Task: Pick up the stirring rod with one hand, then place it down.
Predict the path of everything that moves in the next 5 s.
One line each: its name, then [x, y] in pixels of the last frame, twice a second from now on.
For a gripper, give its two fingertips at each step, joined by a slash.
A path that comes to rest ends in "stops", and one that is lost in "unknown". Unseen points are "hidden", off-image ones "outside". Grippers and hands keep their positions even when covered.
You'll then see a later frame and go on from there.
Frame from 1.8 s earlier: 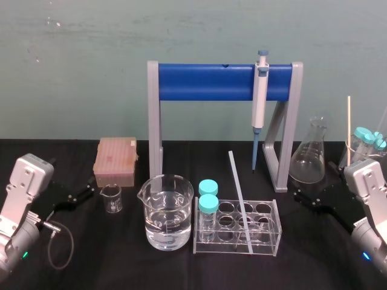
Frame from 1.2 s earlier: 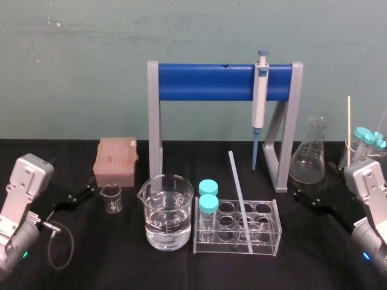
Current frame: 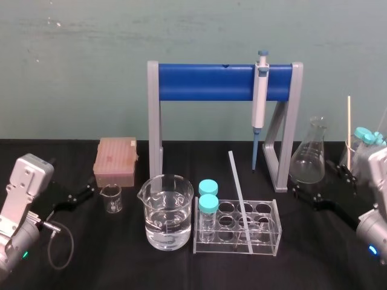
white stirring rod: [241, 202] [241, 202] [241, 202] [241, 202] [240, 202] [240, 202] [240, 202] [238, 182] [257, 133] [263, 122] [266, 116]
robot's right gripper: [292, 178]/[324, 163] [248, 177]/[275, 165] [223, 178]/[249, 165] [213, 178]/[239, 165] [214, 177]/[237, 166] [221, 174]/[232, 168] [227, 172]/[230, 171] [228, 153]/[230, 151] [251, 105]/[254, 103] [265, 82]/[268, 80] [263, 87]/[266, 85]

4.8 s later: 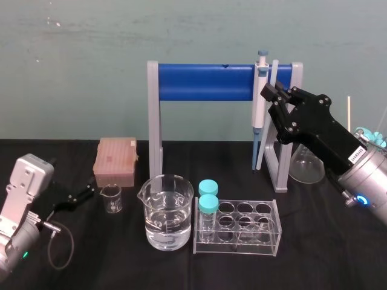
white stirring rod: [267, 115] [265, 118] [264, 121] [266, 123] [265, 133] [263, 145] [261, 156] [253, 169] [244, 181] [243, 188] [244, 195]
robot's right gripper: [265, 85]/[268, 83] [260, 90]/[263, 87] [260, 92]/[263, 90] [263, 94]/[266, 92] [263, 94]/[266, 92] [265, 96]/[267, 94] [256, 128]/[259, 126] [249, 142]/[251, 140] [238, 153]/[240, 151] [234, 172]/[236, 170] [236, 174]/[238, 172]

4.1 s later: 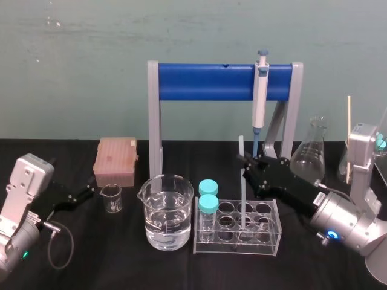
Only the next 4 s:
white stirring rod: [242, 183] [243, 190] [244, 196] [245, 202] [241, 203] [236, 204] stops
robot's right gripper: [236, 157]/[238, 155] [235, 172]/[237, 171] [236, 175]/[238, 173] [237, 175]/[239, 173] [234, 176]/[240, 171] [227, 179]/[244, 166] [252, 161]/[282, 147] [297, 184]/[331, 176] [296, 183]/[330, 175]

